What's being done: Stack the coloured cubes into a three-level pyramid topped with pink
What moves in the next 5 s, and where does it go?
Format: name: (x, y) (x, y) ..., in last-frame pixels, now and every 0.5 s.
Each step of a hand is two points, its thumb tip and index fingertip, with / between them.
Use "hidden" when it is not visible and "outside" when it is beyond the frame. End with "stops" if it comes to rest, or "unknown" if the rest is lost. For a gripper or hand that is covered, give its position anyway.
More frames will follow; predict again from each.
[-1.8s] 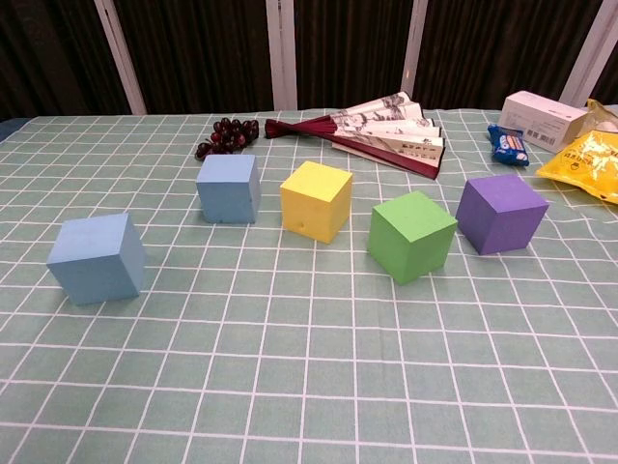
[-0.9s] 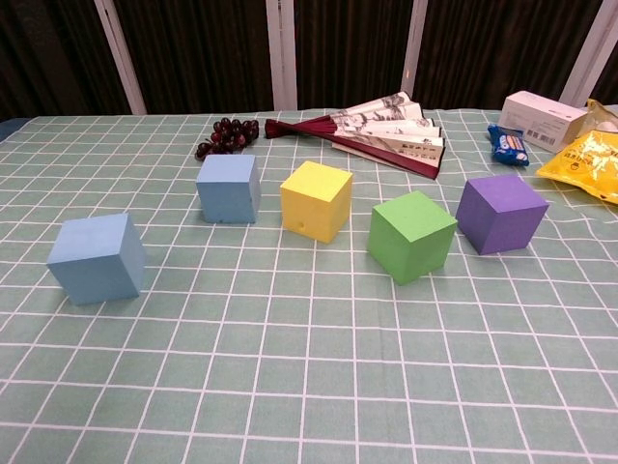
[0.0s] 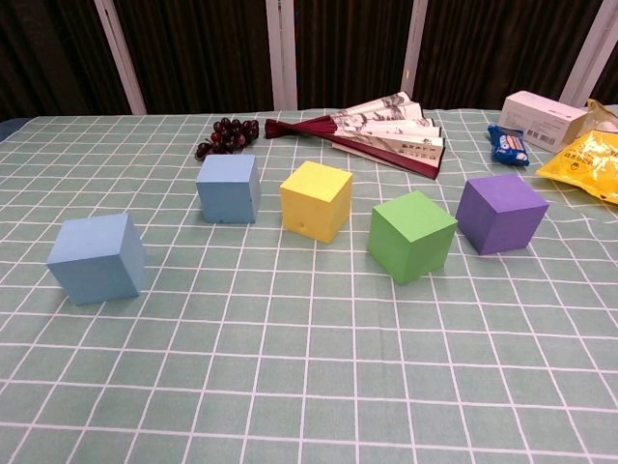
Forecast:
left robot hand: outside outside outside (193, 168)/(205, 112) (252, 186)/(265, 130) (296, 202)/(310, 146) (317, 216)/(324, 164) (327, 206)/(326, 157) (325, 208)/(320, 160) (323, 209)/(316, 161) (324, 207)/(315, 159)

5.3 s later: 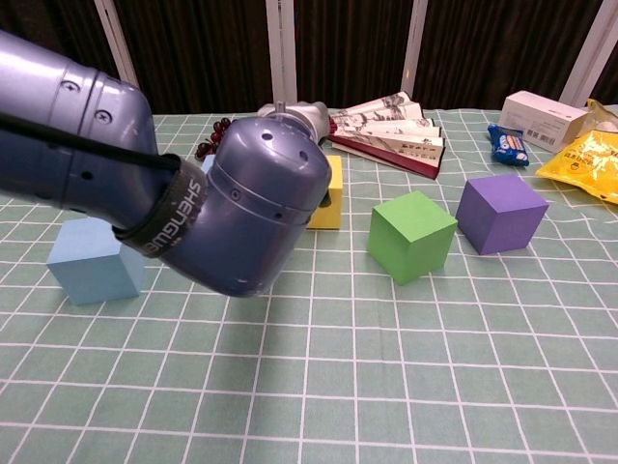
left robot hand: (325, 205)/(315, 158) (329, 209)/(318, 161) (331, 210)/(320, 162) (331, 210)/(322, 162) (332, 210)/(323, 162) (334, 210)/(324, 162) (336, 210)/(325, 162) (335, 210)/(325, 162) (327, 216)/(320, 160) (322, 222)/(317, 159) (315, 221)/(313, 159)

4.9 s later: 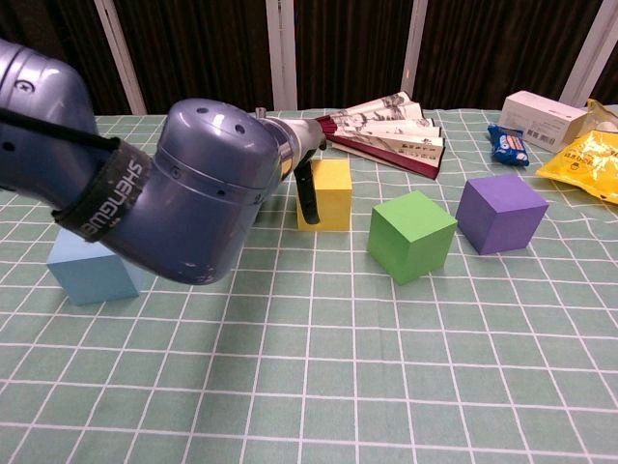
left robot hand: (314, 222)/(313, 159) (320, 217)/(313, 160) (320, 207)/(313, 160) (323, 211)/(317, 159) (326, 214)/(320, 158) (328, 216)/(322, 158) (333, 207)/(332, 142) (266, 180)/(264, 94) (106, 148)/(100, 35) outside (19, 109)/(0, 10)

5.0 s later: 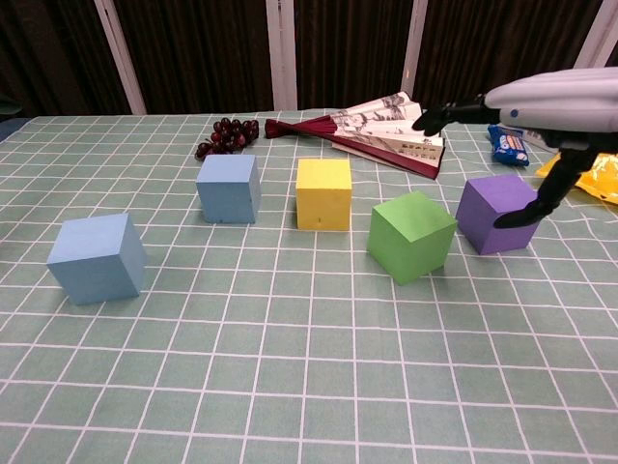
green cube: (411, 237) (411, 237) (411, 237) (423, 244) (426, 222) (420, 208) (411, 191) (410, 189) (396, 190) (390, 191) (388, 194)
left robot hand: (19, 109)/(0, 10) (16, 101)/(0, 5) (14, 98)/(0, 5) (18, 99)/(0, 5) (20, 94)/(0, 3) (18, 87)/(0, 0) (18, 93)/(0, 3) (21, 100)/(0, 5) (23, 105)/(0, 8) (24, 107)/(0, 8) (25, 110)/(0, 10)
right robot hand: (496, 224)/(415, 128) (454, 243)/(378, 157) (445, 256)/(375, 177) (436, 258)/(377, 176) (435, 234)/(393, 153) (423, 218)/(390, 142) (413, 200)/(385, 128) (410, 198)/(386, 127) (396, 199)/(373, 129) (389, 200)/(368, 128) (388, 202)/(367, 132)

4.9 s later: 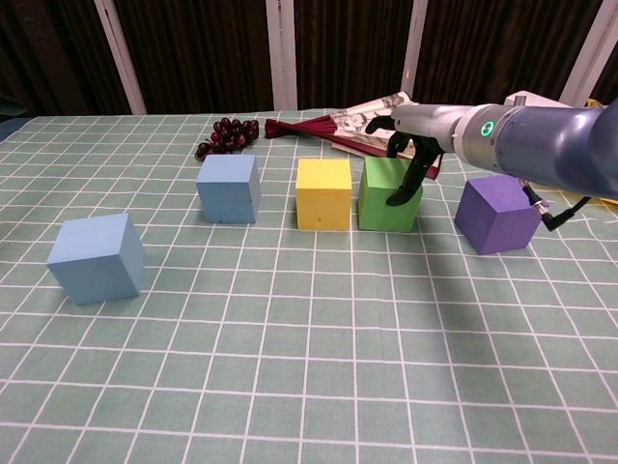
right robot hand: (389, 202)/(368, 131) (383, 203)/(362, 132) (380, 203)/(361, 133) (379, 204)/(360, 133) (379, 209)/(358, 139) (379, 208)/(359, 137) (395, 206)/(374, 134) (440, 209)/(409, 130) (508, 213)/(466, 134) (535, 228)/(491, 156) (509, 223)/(473, 152)

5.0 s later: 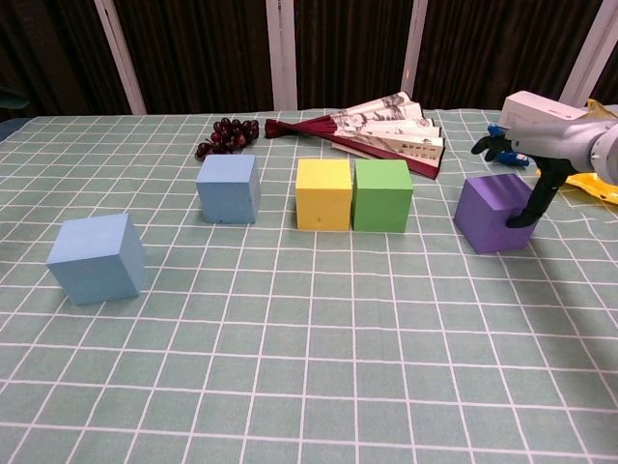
purple cube: (497, 213) (491, 210) (493, 207) (477, 198) (456, 198) (449, 196) (447, 195) (444, 196) stops
right robot hand: (509, 223)/(473, 152) (491, 222)/(459, 150) (496, 221)/(468, 148) (481, 213)/(455, 139) (458, 212)/(435, 140) (449, 210)/(429, 138) (446, 209)/(427, 138) (443, 210)/(422, 138) (440, 211)/(419, 138) (439, 213)/(419, 141) (454, 216)/(432, 141)

